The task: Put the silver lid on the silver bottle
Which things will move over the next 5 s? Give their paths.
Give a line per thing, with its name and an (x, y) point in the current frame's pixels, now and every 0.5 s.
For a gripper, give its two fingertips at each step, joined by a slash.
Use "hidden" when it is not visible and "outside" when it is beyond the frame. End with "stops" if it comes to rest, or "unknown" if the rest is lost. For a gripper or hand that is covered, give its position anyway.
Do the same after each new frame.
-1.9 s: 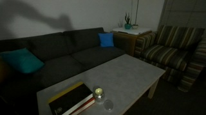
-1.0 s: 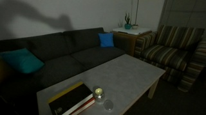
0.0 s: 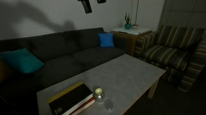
gripper: (104, 3)/(91, 12) (106, 39)/(93, 38) (106, 38)/(93, 37) (106, 38)/(93, 37) (105, 40)/(93, 39) (102, 68)/(90, 61) (103, 80)/(91, 71) (103, 84)/(88, 78) (101, 97)/(86, 93) (101, 97)/(86, 92) (106, 109)/(93, 100)

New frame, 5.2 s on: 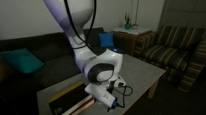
gripper: (108, 110)/(96, 102) (108, 111)/(96, 104) (107, 109)/(96, 101) (108, 110)/(98, 103) (111, 111)/(100, 105) (115, 110)/(104, 103) (113, 108)/(102, 101) (114, 110)/(103, 103) stops

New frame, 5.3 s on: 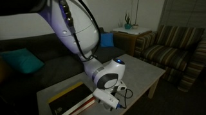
gripper: (111, 110)/(100, 103) (107, 112)/(96, 105) (107, 113)/(96, 106) outside/(98, 108) (113, 114)/(102, 107) (114, 113)/(103, 105) (110, 107)/(99, 101) (112, 107)/(101, 102) (114, 107)/(103, 101) (114, 106)/(103, 100) (112, 106)/(101, 100)

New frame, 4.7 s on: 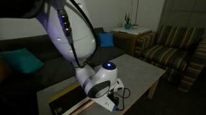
silver lid: hidden hidden hidden hidden hidden hidden (115, 96) (111, 91) (105, 87) (97, 86) (99, 88)
gripper: (113, 105)/(102, 99) (112, 106)/(101, 100) (110, 106)/(103, 101) (111, 106)/(103, 102) (114, 107)/(106, 103) (117, 103)/(109, 99) (119, 99)/(112, 96) (116, 94)/(109, 91) (108, 88)/(101, 86) (100, 89)/(94, 85) (103, 91)/(96, 88)

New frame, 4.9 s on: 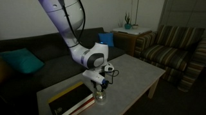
silver lid: (99, 88) (101, 89) (101, 89) (101, 91) (101, 92) (101, 93) (102, 95) hidden hidden (103, 96) (103, 96)
silver bottle: (101, 96) (102, 97) (103, 98) stops
gripper: (102, 91)/(96, 88) (104, 92)/(97, 89) (105, 93)/(98, 89) (105, 91)/(98, 87) (102, 94)/(96, 90) (105, 96)/(99, 92) (107, 97)/(101, 92) (110, 98)/(103, 93) (107, 97)/(101, 92) (106, 96)/(99, 91) (109, 96)/(102, 91)

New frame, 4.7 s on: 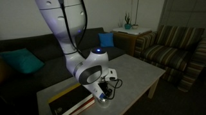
gripper: (107, 97)/(100, 92) (109, 96)/(102, 91) (109, 95)/(102, 91) (106, 95)/(100, 90) (106, 94)/(100, 90) (106, 94)/(99, 89) (105, 94)/(99, 89) (103, 96)/(97, 91) (104, 99)/(96, 92) (105, 102)/(96, 94) (106, 100)/(96, 93)

